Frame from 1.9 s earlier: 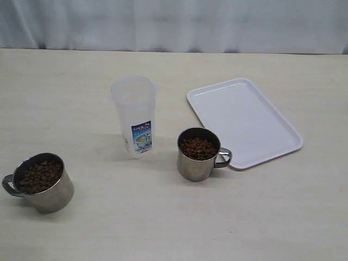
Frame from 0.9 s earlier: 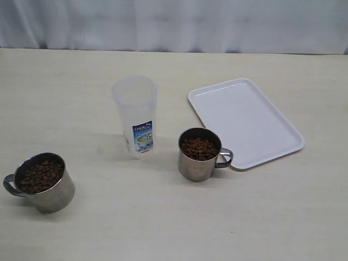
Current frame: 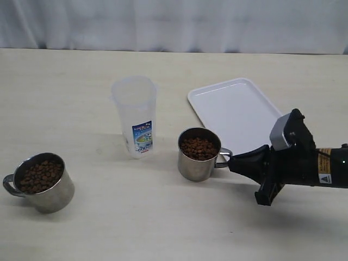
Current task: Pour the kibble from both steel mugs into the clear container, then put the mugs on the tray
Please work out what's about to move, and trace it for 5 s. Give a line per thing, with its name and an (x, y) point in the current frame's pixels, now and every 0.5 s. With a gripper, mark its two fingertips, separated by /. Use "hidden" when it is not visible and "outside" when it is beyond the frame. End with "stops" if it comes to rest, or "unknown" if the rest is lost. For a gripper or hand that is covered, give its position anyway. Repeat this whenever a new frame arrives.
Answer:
steel mug: (199, 154) (199, 154) (198, 154) (198, 153) (196, 149) (193, 142) (192, 140) (192, 140) (192, 138) (190, 136) (193, 132)
robot's right gripper: (228, 164)/(229, 162) (223, 159)/(225, 156) (210, 175)/(216, 147) (206, 161)/(213, 133) (205, 154)/(213, 128) (186, 148)/(194, 121) (187, 152)/(195, 126) (187, 152)/(195, 127) (182, 148)/(189, 123) (170, 148)/(178, 122) (169, 144)/(178, 122)

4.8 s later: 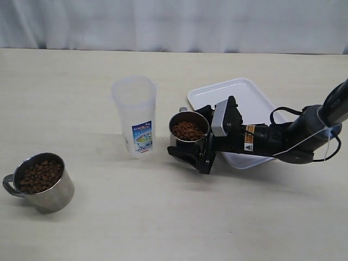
steel mug: (189, 135) (199, 127) (213, 120) (235, 117) (250, 127) (227, 112) (210, 83) (194, 54) (180, 54) (184, 60) (196, 69)
robot's right gripper: (169, 145)/(178, 121) (170, 144)/(178, 122) (193, 119)/(205, 103) (210, 118)/(226, 101) (234, 136)/(254, 118) (205, 119)/(224, 95) (206, 70)/(229, 44) (176, 67)/(194, 38) (165, 66)/(182, 37) (168, 71)/(186, 43) (177, 84)/(193, 56)

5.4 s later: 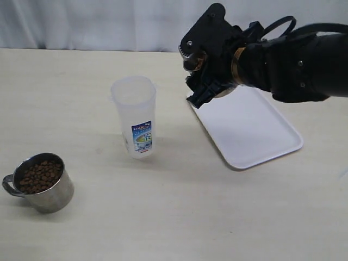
steel mug: (209, 67) (197, 74) (176, 61) (169, 55) (169, 56) (166, 52) (163, 52) (162, 51) (161, 49) stops
robot's right gripper: (189, 76)/(209, 51) (176, 83)/(194, 57) (157, 71)/(171, 39) (150, 69)/(160, 35) (150, 70)/(154, 35) (149, 63)/(151, 26) (146, 66)/(146, 30) (147, 65)/(144, 30) (149, 65)/(143, 31) stops

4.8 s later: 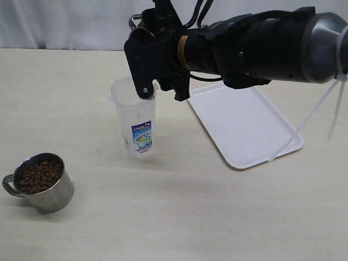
steel mug: (160, 47) (160, 47) (160, 46) (159, 46) (157, 46) (155, 47) (154, 47) (154, 47) stops
robot's right gripper: (150, 65)/(141, 31) (151, 65)/(140, 31) (151, 64)/(140, 31) (151, 65)/(139, 32) (149, 63)/(135, 31) (150, 67)/(134, 37) (152, 66)/(135, 37) (151, 65)/(133, 36) (147, 67)/(129, 38) (150, 65)/(131, 36) (151, 64)/(131, 36)

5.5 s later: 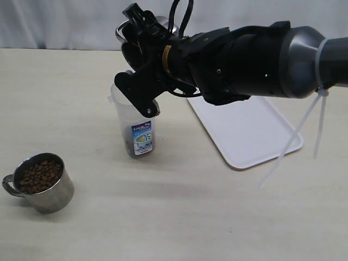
steel mug: (151, 45) (150, 44) (150, 43) (147, 43) (140, 45) (140, 43) (138, 43) (137, 43) (138, 44) (142, 43) (151, 36)
robot's right gripper: (153, 63)/(132, 36) (151, 62)/(128, 36) (152, 60)/(127, 35) (150, 60)/(124, 37) (144, 61)/(116, 40) (147, 57)/(116, 42) (144, 58)/(111, 44) (144, 57)/(110, 43) (147, 57)/(113, 44) (148, 57)/(115, 45) (144, 46)/(137, 7)

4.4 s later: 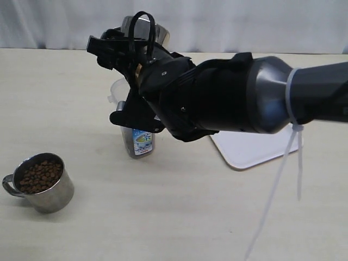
steel mug: (140, 44) (149, 37) (206, 39) (243, 112) (210, 132) (194, 142) (190, 144) stops
robot's right gripper: (148, 56)/(115, 45) (144, 53)/(128, 19) (190, 33)/(214, 10) (230, 134)/(242, 114) (188, 142)/(195, 119) (174, 156)/(179, 132) (173, 153)/(181, 128) (173, 148)/(181, 123) (184, 134)/(193, 112) (199, 107)/(216, 91) (249, 83)/(252, 82)

